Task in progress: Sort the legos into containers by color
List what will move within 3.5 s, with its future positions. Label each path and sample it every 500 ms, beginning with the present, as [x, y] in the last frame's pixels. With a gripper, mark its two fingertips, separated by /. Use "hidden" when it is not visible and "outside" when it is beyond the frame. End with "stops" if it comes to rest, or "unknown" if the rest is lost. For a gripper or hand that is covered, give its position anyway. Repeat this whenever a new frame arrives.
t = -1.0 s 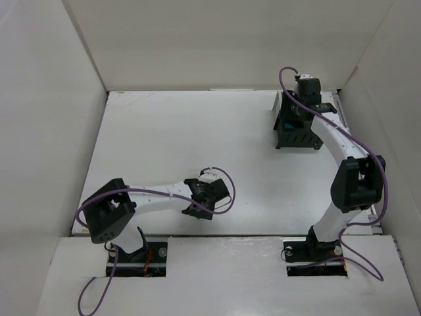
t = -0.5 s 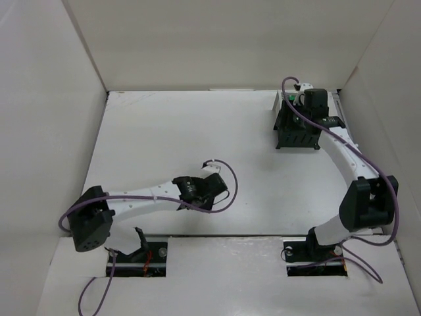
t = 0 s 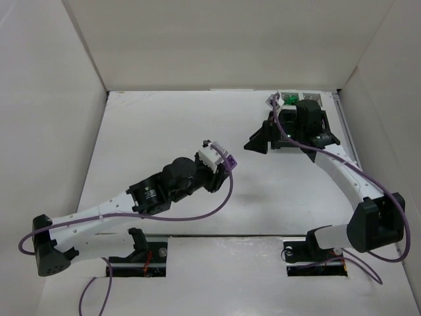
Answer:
purple lego brick: [231, 162] hidden hidden hidden hidden [307, 113] hidden hidden
robot's left gripper: [223, 166]/[229, 171] [225, 169]/[230, 175] [223, 165]/[229, 171] [218, 159]/[234, 174] [195, 137]/[218, 146] [162, 121]/[183, 117] [155, 115]/[177, 111] [145, 113]/[168, 105]
robot's right gripper: [244, 146]/[249, 139] [233, 149]/[241, 141] [226, 163]/[233, 156] [228, 160]/[231, 158] [270, 124]/[274, 123] [320, 105]/[325, 107] [315, 108]/[337, 115] [328, 94]/[353, 102]

